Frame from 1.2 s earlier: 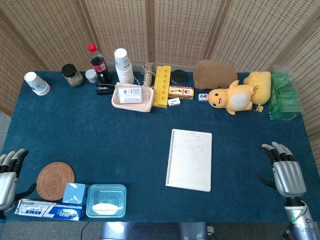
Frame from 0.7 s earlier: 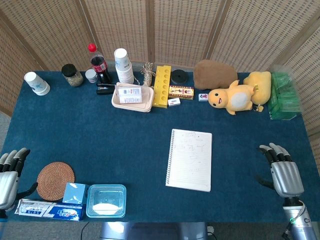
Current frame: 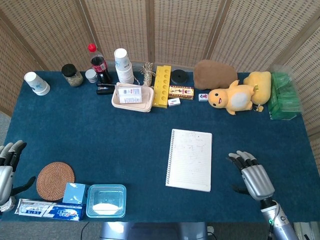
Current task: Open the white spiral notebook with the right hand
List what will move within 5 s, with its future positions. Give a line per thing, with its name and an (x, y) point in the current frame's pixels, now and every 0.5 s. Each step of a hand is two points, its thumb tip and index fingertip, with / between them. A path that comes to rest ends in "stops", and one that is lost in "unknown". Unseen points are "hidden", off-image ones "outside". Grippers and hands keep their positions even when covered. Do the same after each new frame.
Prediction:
white spiral notebook: (190, 160) (190, 160) (190, 160) (190, 160) (190, 160) (189, 158) (186, 153) (183, 148) (181, 146) (179, 145) (171, 145)
left hand: (34, 178)/(26, 143) (38, 170)/(30, 136) (33, 170)/(24, 136) (30, 171)/(20, 137) (30, 172)/(19, 137) (29, 172)/(18, 138) (29, 173)/(17, 138) (28, 174)/(15, 139) (27, 174)/(14, 140) (27, 175)/(14, 141) (26, 176)/(12, 142)
right hand: (234, 188)/(226, 158) (212, 194)/(202, 164) (205, 196)/(193, 163) (204, 195)/(192, 164) (205, 195)/(193, 164) (204, 191)/(193, 161) (199, 182)/(196, 152) (191, 174)/(195, 143) (179, 175)/(182, 139) (161, 183)/(161, 142) (149, 184)/(147, 140)

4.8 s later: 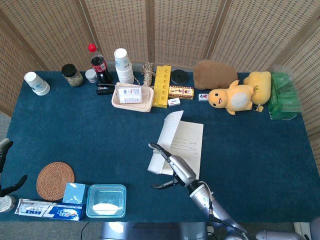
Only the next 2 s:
white spiral notebook: (177, 146) (162, 145) (160, 147) stops
left hand: (26, 175)/(13, 142) (26, 176)/(12, 142) (25, 178)/(11, 143) (25, 182)/(13, 149) (27, 185)/(19, 152)
right hand: (151, 186)/(150, 144) (146, 181)/(143, 135) (145, 181)/(139, 136) (174, 173)/(173, 131) (219, 171)/(214, 136)

